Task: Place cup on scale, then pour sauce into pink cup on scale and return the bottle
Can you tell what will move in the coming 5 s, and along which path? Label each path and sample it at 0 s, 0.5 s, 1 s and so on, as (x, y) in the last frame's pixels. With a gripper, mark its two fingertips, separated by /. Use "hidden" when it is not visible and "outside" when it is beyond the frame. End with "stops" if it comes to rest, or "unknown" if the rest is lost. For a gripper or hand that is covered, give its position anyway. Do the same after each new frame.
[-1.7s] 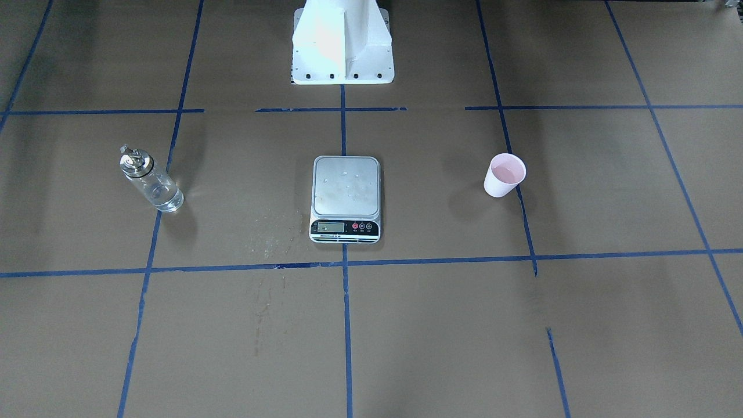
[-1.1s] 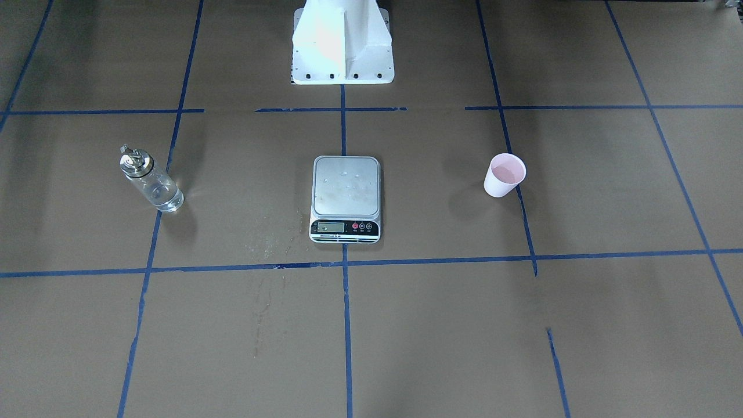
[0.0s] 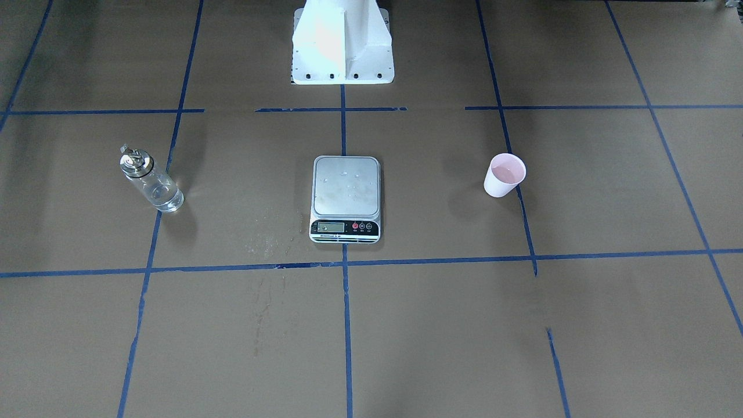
pink cup: (504, 175) (504, 175) (504, 175) (504, 175) (504, 175) (504, 175) (494, 174) (480, 173) (466, 171) (408, 170) (367, 171)
robot's left gripper: outside/(742, 141) (688, 151)/(647, 136) (595, 163)/(556, 154) (566, 170)/(527, 161) (557, 174)/(519, 166) (552, 176)/(515, 169) (539, 176)/(505, 168) (518, 177)/(511, 175) (498, 172)/(496, 172) (420, 164)/(418, 164) (373, 168)/(371, 168)

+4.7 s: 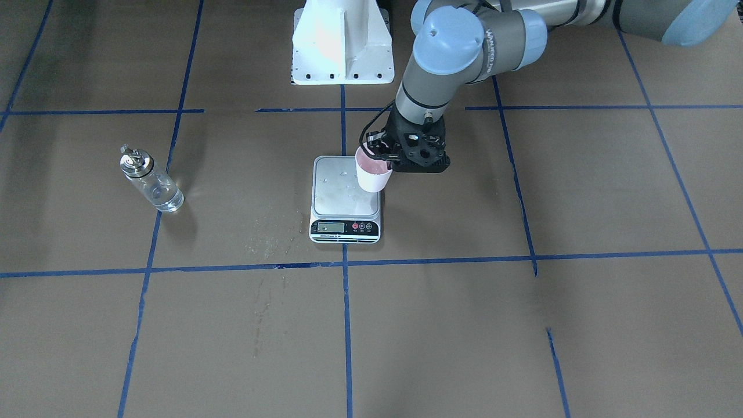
pink cup: (373, 170) (362, 172) (350, 174) stops
robot's left gripper: (391, 165)/(390, 165) (368, 172)/(367, 172) (364, 173)/(362, 173) (362, 172)/(361, 172) (364, 172)/(354, 171) (365, 160)/(346, 156) (382, 140)/(357, 134) (390, 139)/(363, 132) (396, 135)/(367, 128) (413, 139)/(385, 132) (453, 159)/(425, 152)
robot's right gripper: outside outside outside outside outside outside (3, 173)/outside (96, 127)/(51, 144) (154, 102)/(110, 115) (180, 115)/(136, 122) (175, 127)/(130, 130)

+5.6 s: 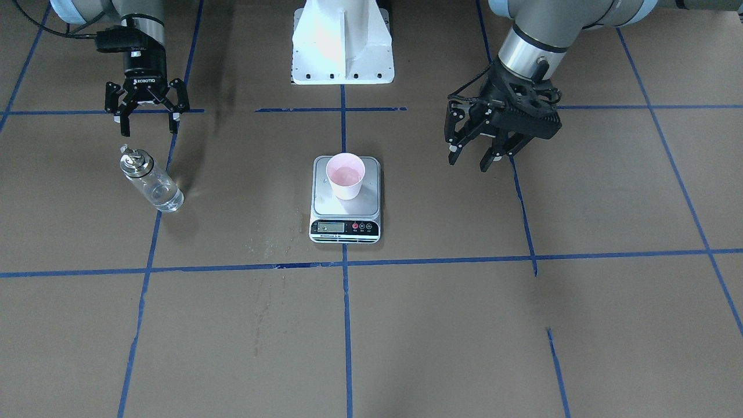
robot's right gripper: (173, 134)/(129, 137) (168, 139)/(127, 143) (175, 140)/(134, 144) (182, 144)/(142, 148) (176, 154)/(135, 157) (177, 161)/(135, 163) (174, 169)/(131, 170) (171, 174)/(128, 175) (178, 182)/(134, 183) (176, 186)/(133, 187) (169, 191)/(131, 192)

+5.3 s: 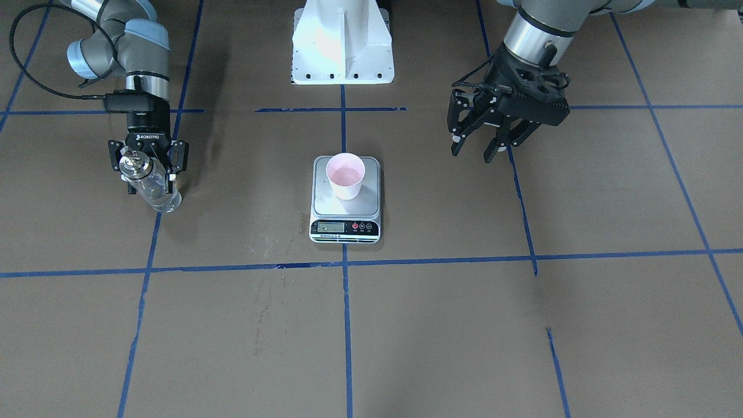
clear glass bottle with metal spout: (151, 181) (170, 180) (194, 176) (227, 169) (260, 161) (265, 166) (263, 172) (262, 179) stops
robot's left gripper: (485, 160)/(455, 153) (486, 155)/(456, 148) (495, 157)/(465, 151) (540, 172)/(509, 165) (559, 178)/(526, 171) (562, 176)/(530, 169) (571, 176)/(538, 167) (592, 177)/(558, 168) (636, 182)/(602, 173) (689, 173)/(653, 166) (694, 164)/(660, 157)
robot's right gripper: (168, 194)/(135, 194) (196, 192)/(162, 194) (229, 188)/(194, 188) (276, 171)/(242, 173) (285, 173)/(254, 170) (270, 178)/(246, 171) (260, 183)/(243, 174) (267, 192)/(255, 181) (269, 195)/(261, 183) stops

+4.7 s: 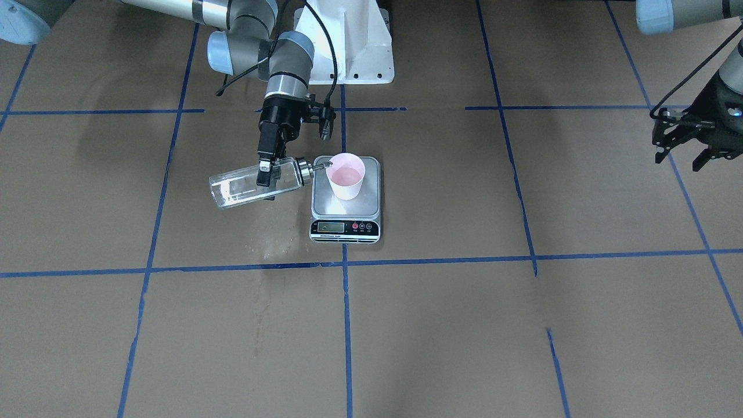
clear glass bottle with metal spout: (264, 182) (266, 181) (269, 179) (272, 177) (271, 177) (269, 178) (266, 178) (257, 179) (234, 178) (208, 175) (177, 172)
robot's left gripper: (692, 168)/(657, 160) (694, 163)/(660, 156) (695, 161)/(660, 153) (695, 158)/(660, 151) (694, 158)/(660, 151) (694, 156)/(659, 148) (694, 155)/(659, 147) (694, 155)/(658, 147) (694, 154)/(658, 147) (694, 155)/(658, 147) (701, 147)/(665, 139)
robot's right gripper: (268, 198)/(263, 186) (268, 199)/(268, 186) (268, 197)/(270, 183) (273, 195)/(276, 180) (273, 191)/(274, 176) (271, 189)/(263, 172) (278, 192)/(257, 179) (274, 192)/(245, 184) (252, 191)/(219, 186) (212, 185)/(177, 184) (188, 185)/(155, 185)

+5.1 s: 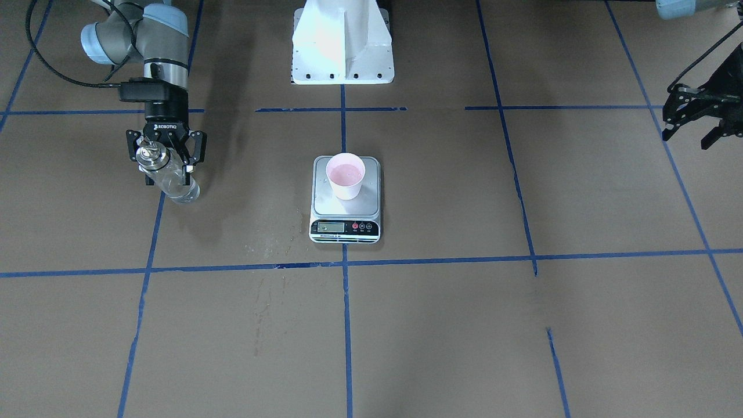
robot's right gripper: (185, 185)/(153, 185) (174, 190)/(142, 189) (174, 193)/(142, 192) (174, 194)/(142, 193) (174, 195)/(142, 194) (173, 196)/(142, 194) (179, 193)/(135, 191) (181, 189)/(137, 188) (185, 182)/(141, 181) (186, 160)/(143, 162) (164, 139)/(123, 145)

